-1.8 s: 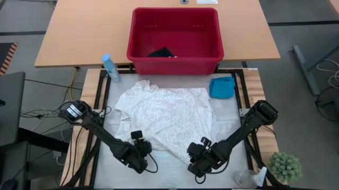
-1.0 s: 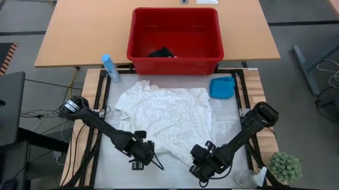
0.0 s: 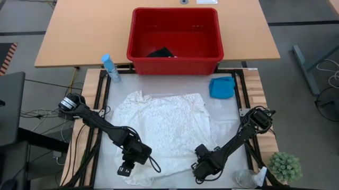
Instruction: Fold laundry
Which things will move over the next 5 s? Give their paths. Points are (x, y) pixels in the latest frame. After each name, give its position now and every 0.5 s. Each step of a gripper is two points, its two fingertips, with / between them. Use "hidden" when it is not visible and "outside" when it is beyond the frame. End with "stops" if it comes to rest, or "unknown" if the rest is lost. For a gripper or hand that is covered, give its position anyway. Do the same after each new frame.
robot's left gripper: (132, 169)/(131, 171) (138, 168)/(138, 169) (136, 164)/(136, 165) (131, 160)/(131, 160) (136, 161)/(136, 161) (134, 158)/(134, 159) (130, 157)/(130, 157) (122, 147)/(122, 147) (130, 139)/(130, 139) (134, 135)/(134, 135) (137, 139)/(137, 139)
robot's right gripper: (204, 162)/(208, 159) (207, 163)/(211, 160) (201, 129)/(203, 127) (193, 111)/(193, 111) (206, 109)/(206, 108) (193, 111)/(194, 111) (209, 108)/(210, 108) (204, 104)/(204, 104) (199, 113)/(199, 113) (207, 116)/(207, 116) (205, 115)/(206, 115)

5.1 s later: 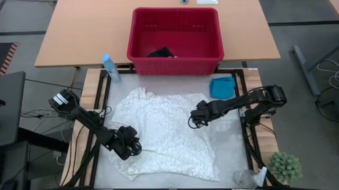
robot's left gripper: (136, 139)/(136, 139) (136, 139)/(136, 139) (136, 139)/(136, 139) (136, 139)/(136, 139) (137, 142)/(137, 142) (139, 128)/(140, 129) (136, 104)/(138, 106) (134, 97)/(136, 98) (134, 95)/(136, 96) (136, 100)/(138, 101) (136, 99)/(138, 101)
robot's right gripper: (204, 116)/(206, 115) (200, 120)/(207, 116) (201, 124)/(205, 122) (211, 124)/(212, 123) (215, 122)/(219, 119) (210, 110)/(217, 106) (203, 99)/(209, 95) (197, 100)/(201, 94) (196, 97)/(200, 91) (197, 99)/(199, 93) (200, 99)/(202, 94)

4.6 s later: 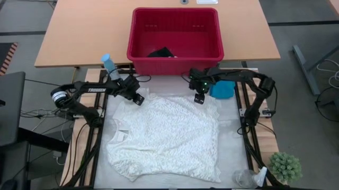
white lace shirt: (164, 136) (164, 135) (165, 134) (165, 134) (164, 137) (164, 142) stops
robot's left gripper: (137, 100)/(139, 101) (136, 99)/(138, 101) (137, 99)/(137, 99) (139, 93)/(139, 93) (135, 95)/(135, 95) (133, 110)/(133, 110) (134, 125)/(134, 125) (132, 131)/(133, 134) (138, 115)/(139, 119) (134, 113)/(135, 116) (125, 125)/(127, 127)
robot's right gripper: (197, 99)/(199, 93) (200, 99)/(202, 94) (201, 97)/(201, 96) (201, 94)/(201, 94) (204, 102)/(204, 102) (204, 120)/(204, 120) (203, 133)/(204, 131) (202, 140)/(203, 134) (202, 142)/(203, 135) stops

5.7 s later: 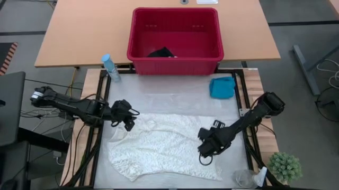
robot's left gripper: (135, 115)/(137, 118) (138, 117)/(140, 120) (137, 119)/(139, 122) (135, 122)/(137, 125) (134, 124)/(136, 127) (139, 122)/(141, 125) (140, 118)/(141, 123) (142, 118)/(141, 124) (142, 121)/(141, 127) (143, 122)/(143, 122) (141, 132)/(141, 132)
robot's right gripper: (208, 139)/(211, 132) (212, 123)/(217, 120) (210, 124)/(215, 123) (210, 127)/(214, 126) (212, 122)/(215, 121) (209, 122)/(215, 120) (204, 130)/(209, 125) (208, 130)/(213, 126) (207, 132)/(213, 127) (207, 132)/(212, 128) (194, 142)/(197, 135)

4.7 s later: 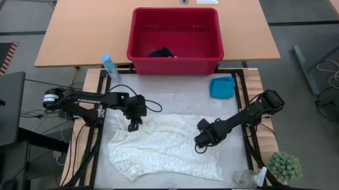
robot's left gripper: (142, 124)/(142, 124) (140, 135)/(140, 135) (138, 138)/(138, 138) (138, 139)/(138, 139) (138, 138)/(138, 138) (137, 137)/(137, 137) (138, 137)/(138, 137) (138, 137)/(138, 137) (137, 138)/(138, 139) (136, 130)/(137, 135) (135, 138)/(134, 143)
robot's right gripper: (204, 135)/(208, 130) (195, 139)/(198, 133) (178, 137)/(180, 129) (164, 126)/(165, 118) (156, 134)/(155, 127) (154, 132)/(152, 126) (156, 131)/(154, 126) (155, 127)/(155, 126) (157, 127)/(157, 127) stops

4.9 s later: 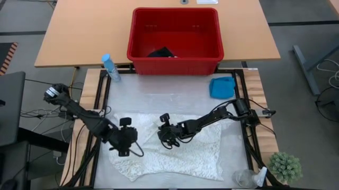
robot's left gripper: (136, 136)/(135, 141) (137, 143)/(135, 148) (139, 143)/(137, 148) (139, 144)/(139, 146) (139, 142)/(139, 142) (137, 141)/(137, 141) (133, 135)/(133, 135) (132, 125)/(132, 125) (130, 121)/(130, 121) (130, 120)/(130, 120) (129, 117)/(129, 117)
robot's right gripper: (159, 128)/(159, 128) (159, 128)/(159, 128) (159, 128)/(159, 128) (159, 128)/(159, 128) (158, 129)/(158, 128) (159, 136)/(159, 136) (157, 139)/(157, 139) (156, 134)/(156, 134) (155, 129)/(155, 128) (154, 124)/(154, 123) (156, 120)/(157, 117)

